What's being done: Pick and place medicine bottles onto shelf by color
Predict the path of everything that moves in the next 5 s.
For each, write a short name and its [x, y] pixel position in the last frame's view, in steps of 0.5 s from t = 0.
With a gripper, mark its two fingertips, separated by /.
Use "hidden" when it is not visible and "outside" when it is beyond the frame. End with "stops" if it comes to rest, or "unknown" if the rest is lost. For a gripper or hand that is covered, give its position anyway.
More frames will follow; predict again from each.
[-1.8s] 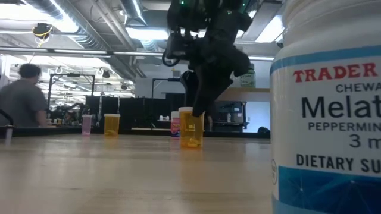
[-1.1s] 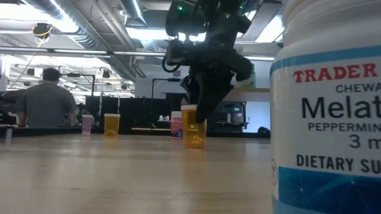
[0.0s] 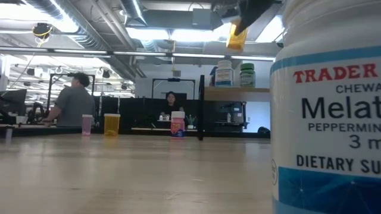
amber pill bottle with white cap: [238, 34] [248, 49] [255, 62] [252, 71] [251, 74] [250, 75] stops
robot's right gripper: [238, 33]/[235, 36] [247, 48]/[247, 50] [253, 60]/[253, 63] [249, 68]/[250, 70] [248, 72]/[249, 74] [248, 72]/[248, 74] [248, 72]/[248, 74] [246, 72]/[247, 74] [246, 72]/[247, 74] [247, 73]/[248, 74] [247, 67]/[248, 68]

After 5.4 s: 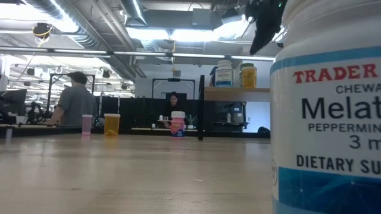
robot's left gripper: outside [123, 11]/[129, 8] [118, 37]/[126, 35] [113, 76]/[121, 75] [117, 96]/[125, 96] [112, 99]/[119, 100] [111, 100]/[119, 100] [111, 100]/[119, 100] [112, 100]/[121, 100] [112, 102]/[121, 104] [110, 109]/[120, 112]
robot's right gripper: [249, 50]/[249, 52] [250, 5]/[246, 11] outside outside outside outside stops

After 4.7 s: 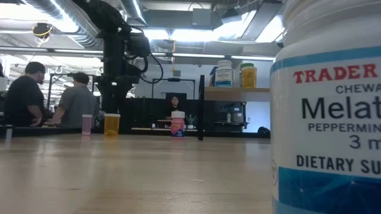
amber pill bottle with white cap: [111, 124] [111, 124] [111, 124] [111, 124] [113, 122] [120, 107] [148, 60] [158, 36] [158, 29] [157, 27] [159, 24]
robot's left gripper: [112, 104]/[122, 106] [111, 113]/[121, 116] [110, 115]/[120, 119] [112, 116]/[118, 118] [115, 116]/[122, 118] [121, 100]/[127, 100] [150, 56]/[155, 51] [157, 29]/[162, 23] [157, 25]/[161, 19] [156, 24]/[160, 17] [158, 22]/[162, 15]
robot's right gripper: outside outside outside outside outside outside outside outside outside/[197, 4] [169, 18]/[171, 26] [169, 19]/[171, 29]

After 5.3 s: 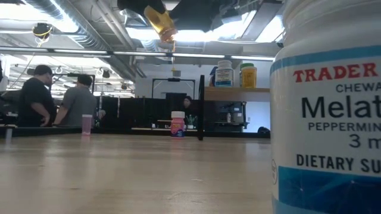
amber pill bottle with white cap: [161, 23] [161, 23] [163, 21] [163, 21] [163, 20] [163, 21] [176, 14] hidden hidden [261, 10] [274, 38]
robot's left gripper: [160, 21]/[163, 14] [161, 20]/[164, 13] [162, 19]/[166, 12] [162, 19]/[166, 11] [162, 19]/[165, 10] [163, 18]/[164, 10] outside outside outside stops
robot's right gripper: [169, 21]/[171, 30] [167, 20]/[168, 31] [163, 17]/[163, 28] [163, 20]/[164, 28] [163, 21]/[164, 28] [164, 23]/[165, 29] [174, 26]/[175, 31] outside outside [258, 9]/[263, 12] [269, 39]/[277, 41]

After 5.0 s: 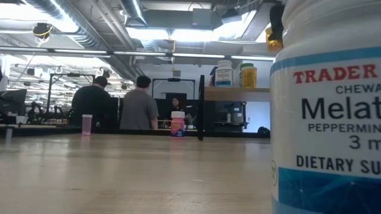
amber pill bottle with white cap: [274, 38] [279, 58] hidden hidden hidden hidden hidden hidden hidden hidden hidden
robot's right gripper: [269, 39]/[277, 41] [273, 61]/[282, 62] [274, 73]/[282, 74] [273, 79]/[281, 80] [270, 80]/[281, 81] [271, 72]/[283, 73] [273, 57]/[285, 59] [271, 70]/[282, 71] [269, 76]/[280, 75] stops

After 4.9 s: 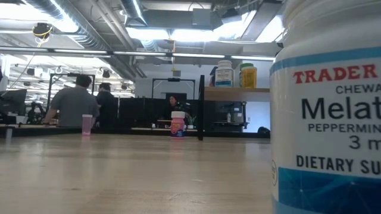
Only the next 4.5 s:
robot's left gripper: outside outside outside outside outside outside outside [136, 25]/[141, 17] [115, 48]/[126, 43] [103, 55]/[116, 53]
robot's right gripper: [270, 75]/[280, 75] [270, 75]/[281, 75] [270, 75]/[281, 75] [269, 70]/[281, 70] [269, 62]/[281, 63] [265, 46]/[277, 46] [266, 5]/[275, 0] outside outside outside

